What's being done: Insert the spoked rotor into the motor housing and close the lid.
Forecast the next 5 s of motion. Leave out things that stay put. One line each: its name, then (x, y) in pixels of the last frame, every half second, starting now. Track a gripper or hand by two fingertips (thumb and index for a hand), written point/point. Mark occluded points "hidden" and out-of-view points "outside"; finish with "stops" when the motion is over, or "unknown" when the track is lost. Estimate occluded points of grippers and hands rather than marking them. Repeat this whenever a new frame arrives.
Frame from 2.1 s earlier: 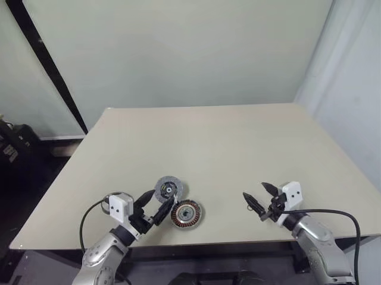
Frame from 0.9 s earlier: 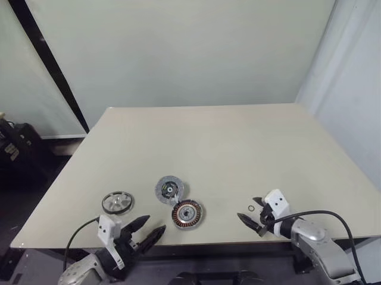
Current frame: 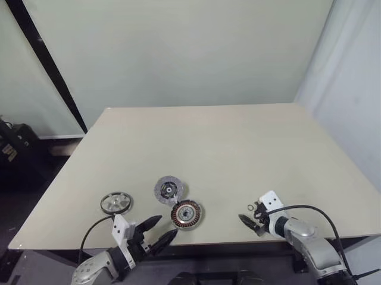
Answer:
small black ring: (251, 208) (236, 209) (209, 212) (185, 214) stops
left gripper: (162, 216)/(178, 229) (161, 215)/(176, 228) (157, 215)/(173, 228) (154, 215)/(170, 228) (152, 214)/(169, 226) (150, 214)/(167, 225) (151, 213)/(168, 224) (152, 213)/(169, 224) (153, 212)/(170, 224) stops
right gripper: (238, 214)/(254, 202) (232, 211)/(238, 206) (208, 211)/(212, 207) (186, 212)/(190, 207) (185, 213)/(188, 208) (184, 215)/(187, 209) (183, 215)/(187, 210) (182, 215)/(187, 209) (180, 219)/(189, 206) (182, 216)/(191, 206) (186, 214)/(190, 209)

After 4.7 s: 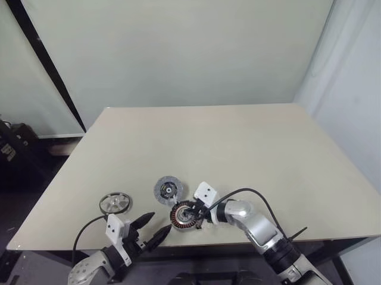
grey round lid: (168, 191) (168, 191) (168, 191) (168, 191) (168, 191) (168, 191) (168, 191) (166, 192) (163, 194) (161, 195) (160, 195)

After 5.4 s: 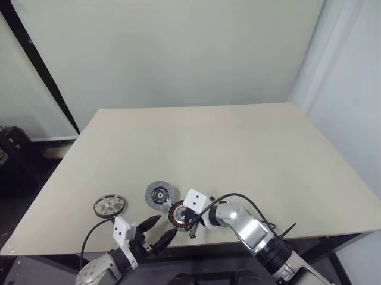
spoked rotor: (110, 206) (109, 206) (109, 206) (108, 207) (108, 207) (107, 208) (107, 208) (107, 208) (107, 208) (108, 206) (118, 192)
left gripper: (161, 215)/(177, 228) (161, 215)/(177, 228) (161, 215)/(177, 228) (161, 215)/(177, 229) (161, 215)/(177, 229) (156, 216)/(173, 227) (135, 221)/(153, 220) (107, 220)/(116, 211) (107, 212)/(111, 205) (109, 209)/(112, 204) (115, 202)/(117, 198)
right gripper: (184, 215)/(186, 210) (183, 214)/(186, 209) (183, 212)/(186, 208) (182, 209)/(186, 205) (181, 212)/(185, 208) (180, 214)/(184, 206) (179, 212)/(187, 196) (180, 206)/(192, 186) (182, 203)/(196, 184) (186, 205)/(199, 185) (192, 216)/(202, 194)

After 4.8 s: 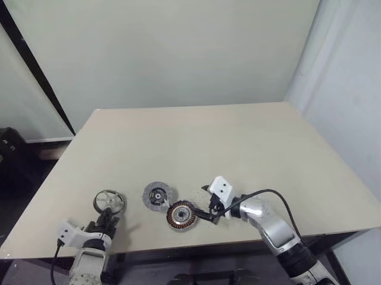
spoked rotor: (109, 202) (130, 177) (178, 189) (177, 204) (181, 207) (186, 210) (191, 205) (194, 199) stops
grey round lid: (158, 196) (158, 196) (158, 196) (158, 196) (161, 194) (165, 192) (161, 197) (153, 206) stops
left gripper: (108, 212)/(109, 208) (125, 188)/(128, 184) (170, 200)/(173, 196) (171, 212)/(174, 208) (176, 212)/(179, 208) (181, 212)/(183, 208) (185, 211)/(187, 207) (177, 224)/(177, 220) (163, 221)/(172, 222) (160, 230)/(174, 236) (161, 229)/(175, 236)
right gripper: (190, 208)/(201, 188) (196, 227)/(203, 202) (197, 226)/(206, 202) (200, 221)/(210, 199) (200, 220)/(210, 197) (201, 218)/(211, 196) (200, 214)/(211, 192) (199, 210)/(210, 189) (201, 210)/(210, 188) (199, 212)/(206, 190) (201, 206)/(205, 193)

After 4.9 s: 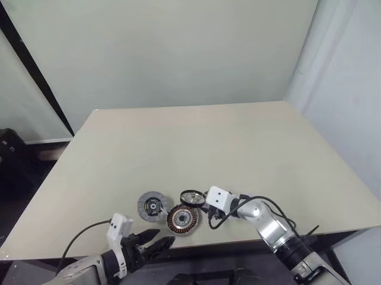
spoked rotor: (193, 199) (200, 187) (207, 175) (211, 167) stops
left gripper: (161, 230)/(176, 237) (160, 226)/(174, 234) (158, 222)/(173, 231) (157, 212)/(172, 220) (152, 197)/(168, 205) (146, 188)/(164, 194) (147, 188)/(165, 195) (156, 181)/(174, 190) (157, 185)/(174, 195) (157, 192)/(173, 202) (157, 196)/(173, 207)
right gripper: (200, 207)/(205, 194) (204, 202)/(208, 192) (208, 197)/(212, 191) (210, 196)/(218, 186) (217, 204)/(229, 190) (221, 208)/(234, 193) (221, 206)/(235, 191) (223, 193)/(238, 180) (220, 194)/(235, 180) (219, 196)/(233, 181) (220, 198)/(235, 183)

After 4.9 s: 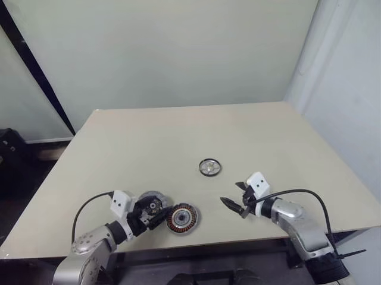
spoked rotor: (211, 167) (211, 167) (211, 167) (213, 176) (217, 188) (219, 198) (216, 198) (215, 199) (212, 198) (199, 198) (183, 209)
left gripper: (157, 196)/(173, 207) (160, 196)/(176, 206) (163, 195)/(179, 206) (163, 195)/(179, 205) (164, 195)/(180, 205) (164, 195)/(180, 206) (163, 200)/(178, 211) (164, 206)/(177, 219) (162, 214)/(175, 227) (156, 224)/(169, 235) (154, 231)/(167, 241)
right gripper: (220, 198)/(235, 183) (221, 200)/(236, 185) (222, 201)/(237, 187) (225, 201)/(236, 190) (228, 201)/(235, 194) (230, 197)/(233, 194) (226, 193)/(230, 192) (220, 195)/(225, 194) (216, 195)/(220, 195) (206, 195)/(209, 195) (188, 205)/(192, 204)
hand on the right: outside outside (210, 162)/(217, 165) (201, 160)/(208, 164) (187, 156)/(193, 163) (126, 154)/(130, 162) outside outside outside outside outside

